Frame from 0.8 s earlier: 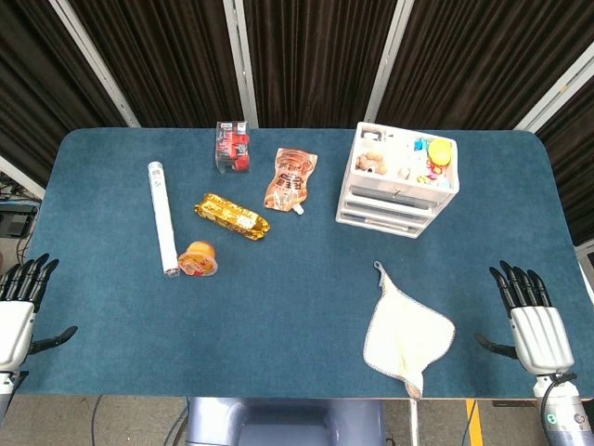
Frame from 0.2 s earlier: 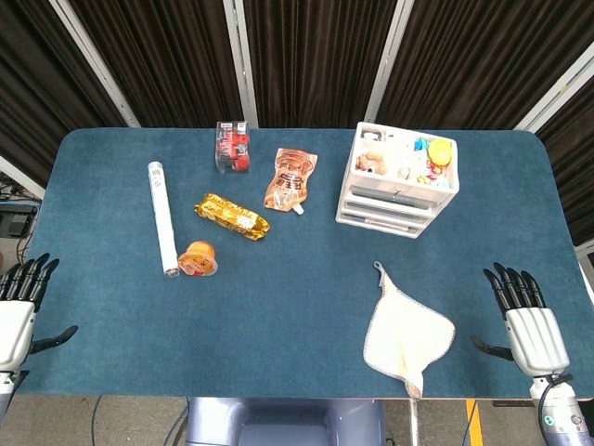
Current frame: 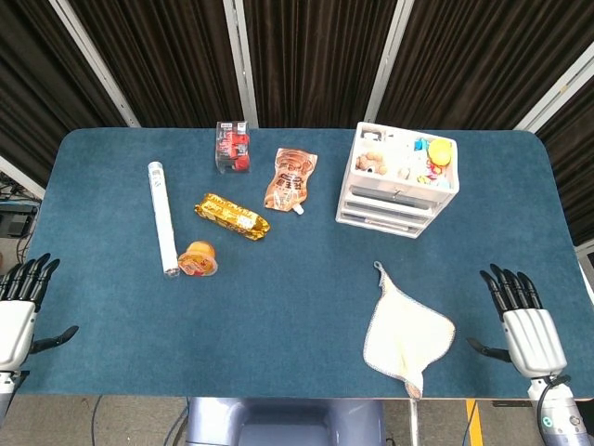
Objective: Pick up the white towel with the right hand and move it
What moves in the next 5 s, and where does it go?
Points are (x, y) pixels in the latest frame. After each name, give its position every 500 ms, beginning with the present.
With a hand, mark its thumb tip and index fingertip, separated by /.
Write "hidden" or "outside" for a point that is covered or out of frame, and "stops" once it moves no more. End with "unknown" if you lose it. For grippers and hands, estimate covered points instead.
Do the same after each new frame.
white towel: (406, 334) (406, 334) (406, 334) (406, 334) (408, 339) (408, 343) (401, 342) (387, 319) (392, 287) (395, 258) (401, 239)
right robot hand: (468, 339)/(480, 271) (427, 364)/(423, 295) (403, 371)/(395, 306) (387, 372)/(379, 311) (388, 358)/(386, 323) (384, 347)/(389, 332) (379, 332)/(389, 325) (375, 306)/(389, 302) (386, 271)/(402, 267) (393, 238)/(411, 238) (400, 215)/(420, 219)

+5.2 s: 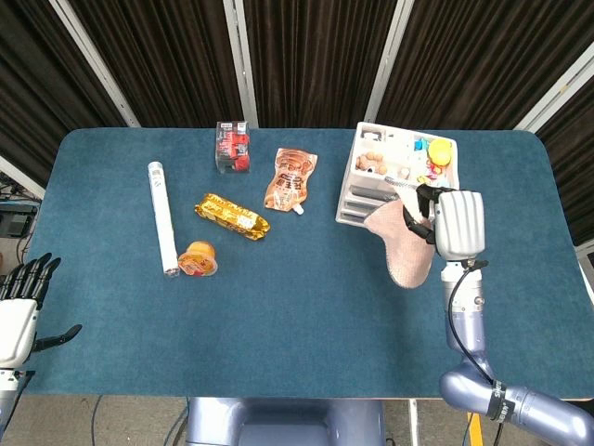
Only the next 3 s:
white towel: (404, 234) (410, 232) (408, 236) (407, 241) (400, 252) (382, 259) (380, 258)
right robot hand: (404, 208)/(423, 214) (411, 204)/(431, 213) (410, 208)/(428, 216) (410, 214)/(429, 222) (404, 235)/(423, 230) (397, 279)/(412, 219) (432, 314)/(437, 248)

